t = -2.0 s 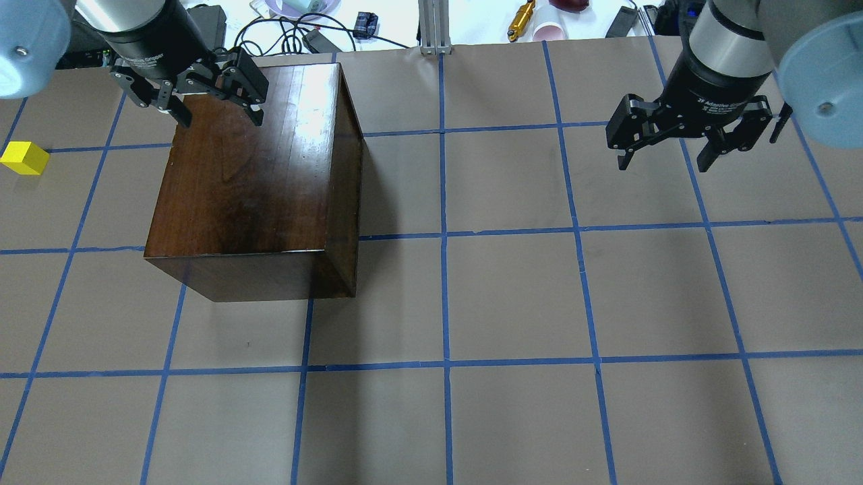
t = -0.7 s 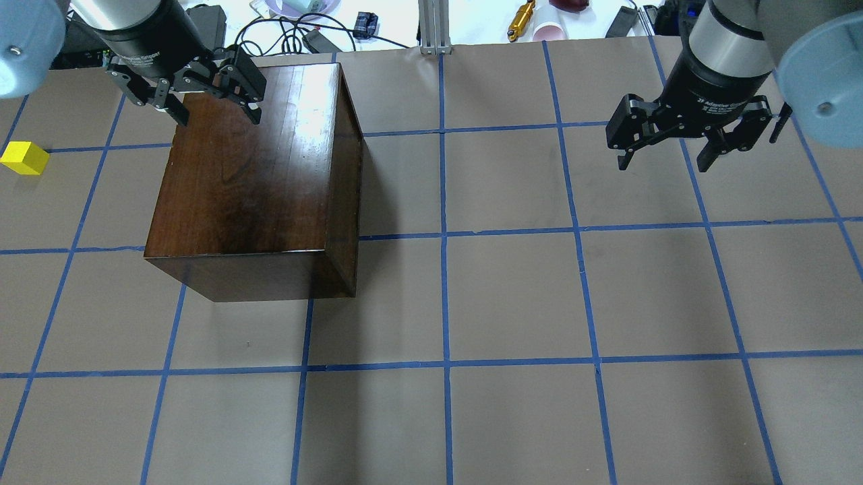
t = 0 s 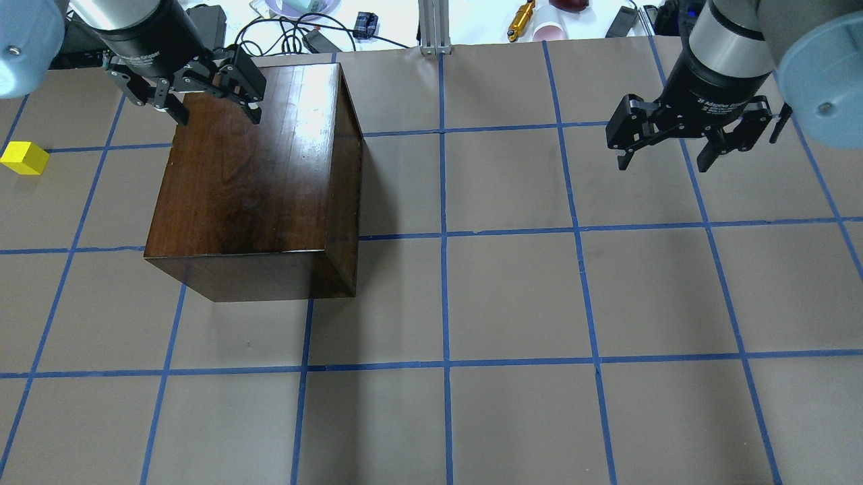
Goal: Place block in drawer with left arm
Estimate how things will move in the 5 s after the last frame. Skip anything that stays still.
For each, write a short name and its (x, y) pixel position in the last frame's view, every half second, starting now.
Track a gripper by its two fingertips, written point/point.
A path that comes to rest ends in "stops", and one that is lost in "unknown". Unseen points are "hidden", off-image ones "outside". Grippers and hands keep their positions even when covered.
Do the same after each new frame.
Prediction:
robot's left gripper: (193, 124)/(260, 123) (184, 121)/(251, 118) (154, 123)/(218, 118) (103, 124)/(161, 120) (62, 127)/(115, 128) (87, 142)/(132, 143) (118, 164)/(157, 162) (136, 176)/(172, 172) (140, 184)/(176, 179) (139, 184)/(175, 179) (132, 185)/(169, 180)

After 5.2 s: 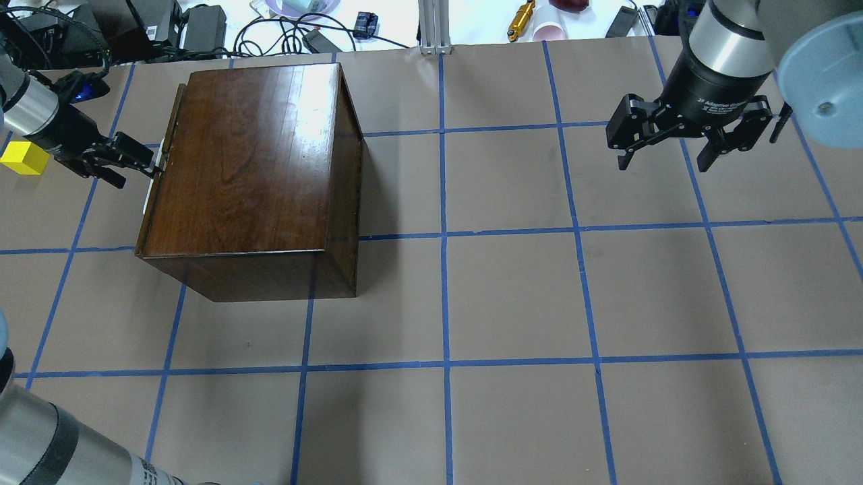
wooden drawer: (229, 175) (222, 176) (214, 178) (207, 178) (201, 179) (195, 179) (185, 180) (176, 181) (172, 182) stops
robot's left gripper: (126, 186)/(162, 181) (118, 186)/(155, 181) (110, 188)/(147, 183) (100, 189)/(139, 184) (92, 187)/(132, 184) (86, 188)/(127, 185) (70, 192)/(112, 189) (61, 194)/(104, 192) (53, 193)/(97, 192) (50, 192)/(95, 191) (45, 190)/(91, 190)

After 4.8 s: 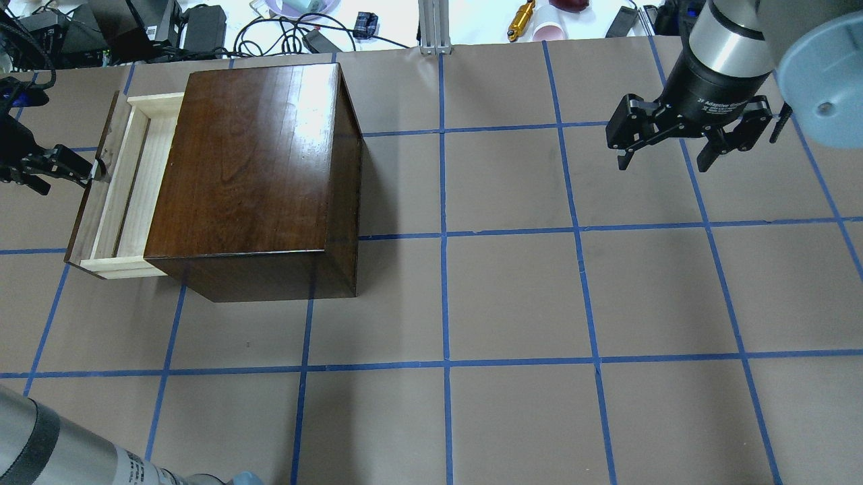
robot's left gripper: (48, 191)/(94, 190) (40, 191)/(86, 190) (31, 188)/(77, 186) (18, 182)/(66, 180) outside/(47, 159) outside/(31, 140) outside/(20, 130) outside/(22, 139) outside/(32, 147) outside/(32, 158) outside/(34, 156)

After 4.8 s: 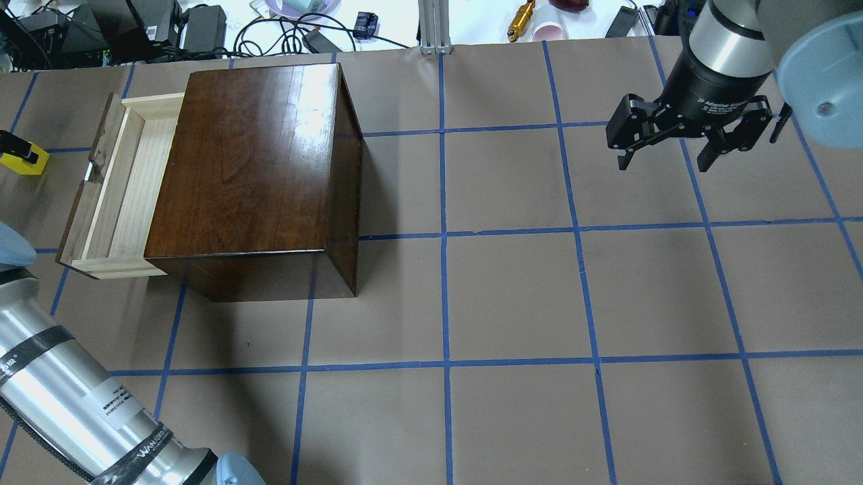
yellow block: (24, 158) (24, 158) (24, 158) (17, 155) (8, 151) (4, 147) (8, 145) (34, 143) (77, 142) (110, 152) (135, 163)
robot's left gripper: outside/(33, 158) outside/(34, 154) (7, 152)/(34, 155) (7, 150)/(29, 152) outside/(13, 146) outside/(4, 143) outside/(7, 140) (8, 143)/(37, 141) (65, 141)/(96, 136) (107, 149)/(137, 144) (124, 164)/(152, 159)

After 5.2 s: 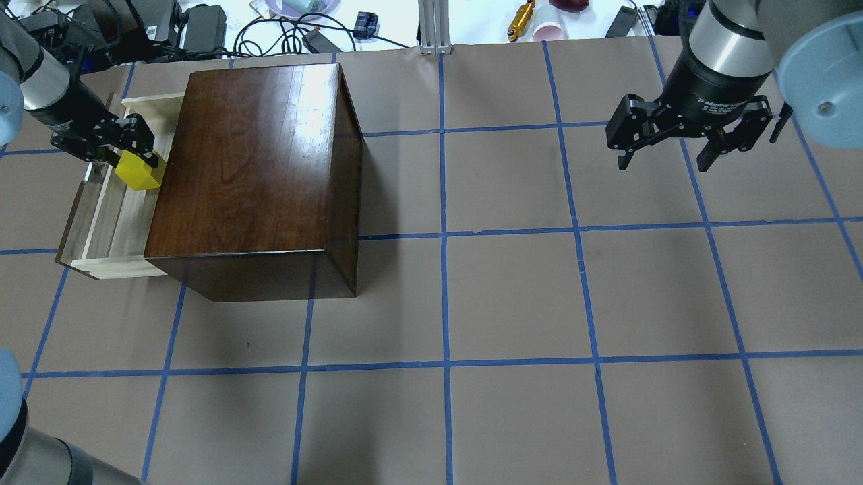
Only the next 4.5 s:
robot's left gripper: (129, 170)/(157, 166) (132, 177)/(160, 173) (121, 174)/(164, 168) (108, 164)/(157, 158) (87, 145)/(139, 137) (69, 140)/(128, 129) (73, 132)/(140, 125) (125, 130)/(193, 125) (178, 137)/(246, 132) (182, 138)/(250, 134)

